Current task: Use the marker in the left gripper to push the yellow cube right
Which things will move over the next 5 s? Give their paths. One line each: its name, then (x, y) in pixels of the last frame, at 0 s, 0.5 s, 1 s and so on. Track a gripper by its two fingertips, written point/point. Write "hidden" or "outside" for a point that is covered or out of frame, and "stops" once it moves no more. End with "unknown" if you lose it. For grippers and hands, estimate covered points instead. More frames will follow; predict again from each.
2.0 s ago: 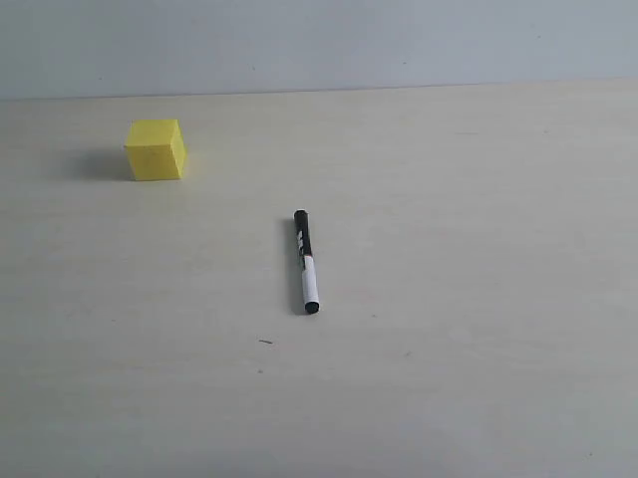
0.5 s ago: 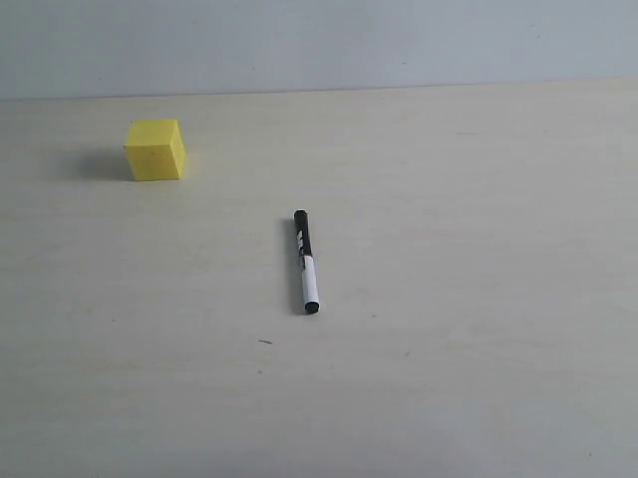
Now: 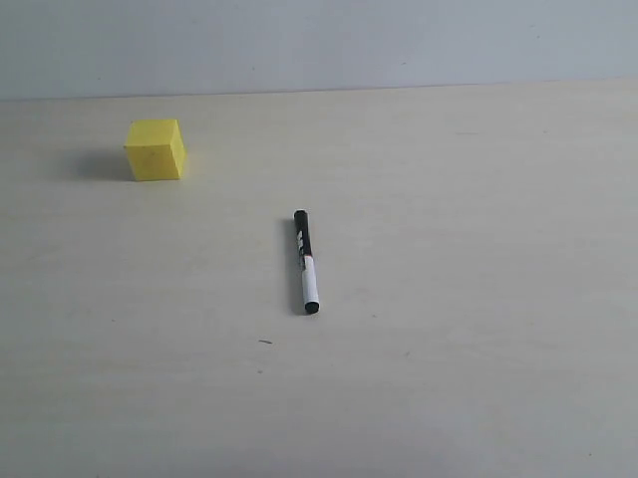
black and white marker: (306, 261) (306, 261) (306, 261) (306, 261) (306, 261) (306, 261) (306, 261) (245, 230) (63, 137) hidden hidden
robot's left gripper: outside (59, 108)/(60, 108) (171, 227)/(172, 227) (277, 235)/(278, 235) (315, 237)/(332, 237) (296, 268)/(336, 267) (293, 278)/(332, 279) (290, 278)/(307, 281) (100, 106)/(122, 113) outside outside

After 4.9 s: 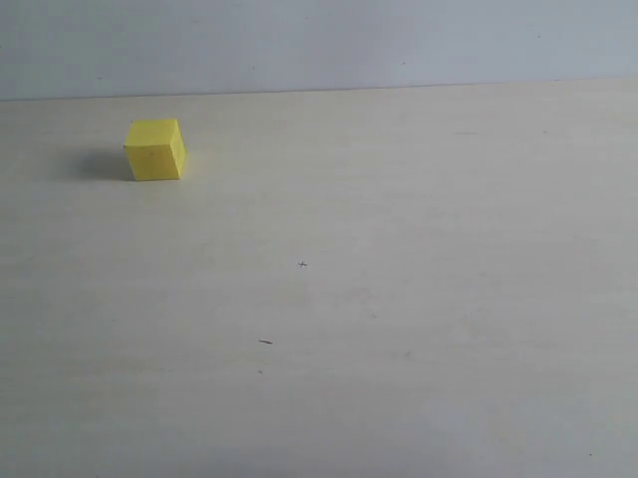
black and white marker: hidden (50, 122) (18, 149) (33, 155) (55, 159) (98, 153) (163, 159) (168, 154) (210, 155) (248, 156) (248, 152)
yellow cube: (155, 149) (155, 149) (155, 149) (155, 149) (165, 149) (210, 148) (262, 145) (275, 144) (302, 142) (334, 138) (334, 138)
robot's left gripper: outside (29, 120)/(34, 132) (2, 146)/(3, 158) (5, 127)/(3, 140) (37, 151)/(36, 163) (116, 154)/(114, 166) (146, 150)/(144, 162) (135, 152)/(133, 164) (160, 146)/(159, 158) (223, 151)/(223, 164) (191, 151)/(192, 164)

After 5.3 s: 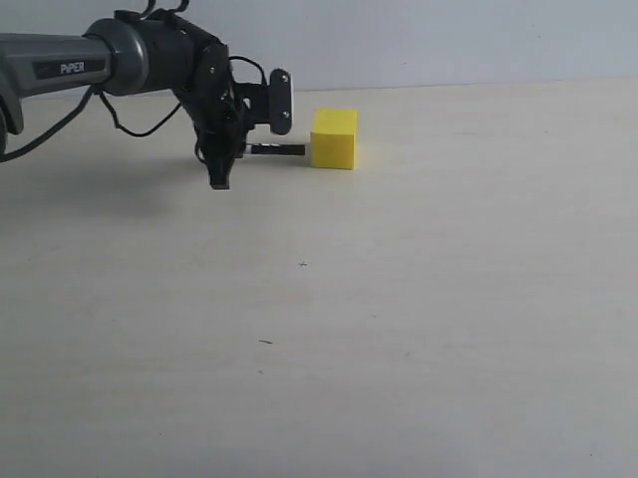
black and white marker: (247, 149) (271, 148) (270, 137) (271, 132) (258, 127) (245, 122) (260, 129) (292, 142) (289, 136) (287, 130) (291, 124)
yellow cube: (334, 138) (353, 137) (358, 136) (366, 134) (368, 134) (369, 134) (379, 133) (394, 131) (400, 130) (407, 128) (412, 127)
robot's left gripper: (238, 145)/(238, 158) (248, 149)/(247, 162) (273, 133)/(273, 147) (273, 121)/(275, 135) (261, 128)/(264, 141) (260, 120)/(263, 133) (216, 136)/(218, 149) (272, 141)/(275, 155) (301, 145)/(307, 158) (292, 145)/(299, 157) (252, 111)/(255, 124)

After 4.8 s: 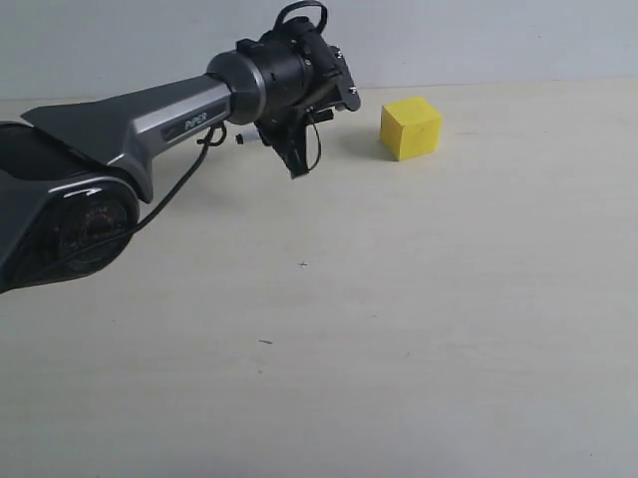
black and white marker: (285, 126) (301, 121) (316, 117) (327, 112) (314, 109) (290, 117) (277, 164) (296, 217) (295, 234) (293, 248) (292, 253)
robot's left gripper: (265, 126)/(270, 140) (275, 124)/(276, 137) (314, 104)/(313, 118) (314, 104)/(313, 118) (330, 102)/(327, 116) (244, 88)/(250, 101) (273, 155)/(287, 164) (291, 261)/(310, 265) (278, 247)/(296, 244) (286, 271)/(303, 269) (265, 277)/(318, 270)

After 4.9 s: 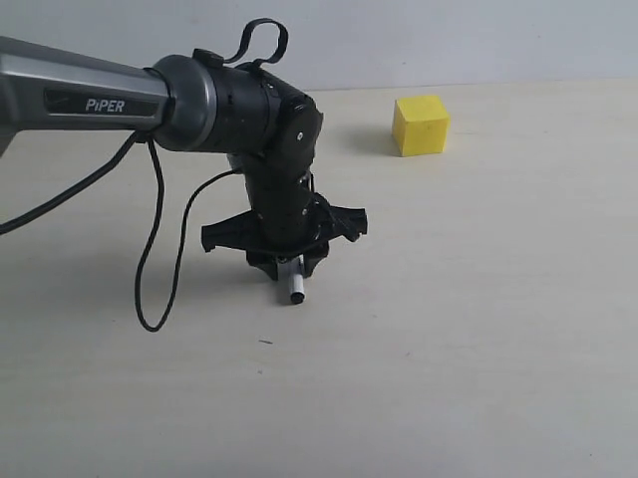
robot's left gripper: (275, 276)/(311, 272) (274, 207)/(327, 210) (327, 87)/(327, 87) (83, 66)/(83, 67) outside outside outside outside outside outside outside

